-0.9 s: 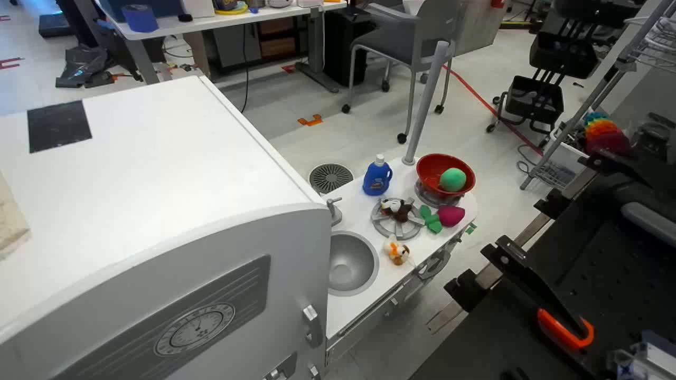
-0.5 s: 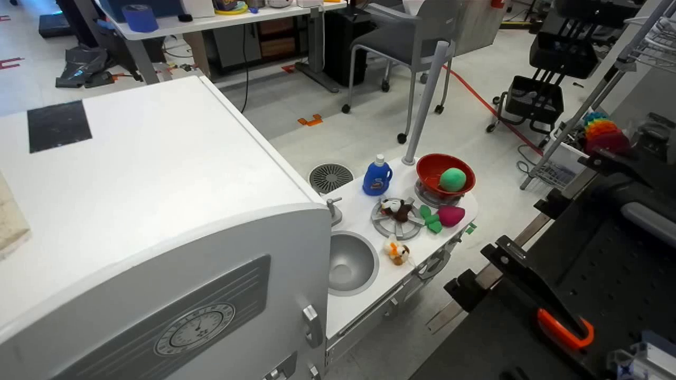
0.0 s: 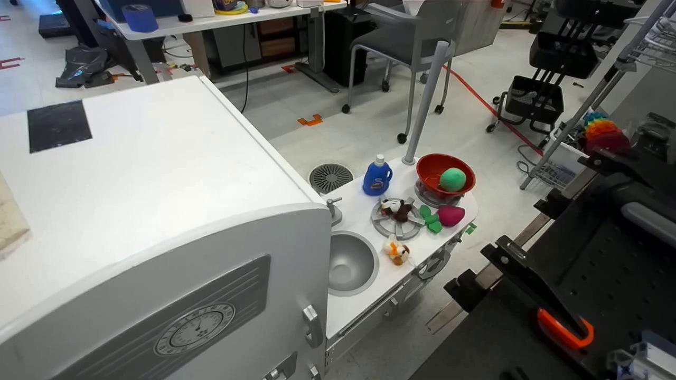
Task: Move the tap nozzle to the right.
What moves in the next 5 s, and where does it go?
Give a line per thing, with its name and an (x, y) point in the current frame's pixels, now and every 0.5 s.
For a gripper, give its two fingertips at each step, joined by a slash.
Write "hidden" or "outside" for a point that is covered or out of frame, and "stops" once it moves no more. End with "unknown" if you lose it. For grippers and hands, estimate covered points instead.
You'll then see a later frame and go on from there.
gray toy tap nozzle: hidden hidden hidden hidden hidden hidden hidden hidden (328, 207) (330, 197) (332, 188)
gripper: outside outside outside (448, 84)/(388, 85) (405, 155)/(361, 165) (371, 187)/(331, 202) (352, 200)/(316, 217) (353, 213)/(319, 229) (359, 200)/(325, 212) (384, 194)/(349, 201) (422, 165)/(385, 171)

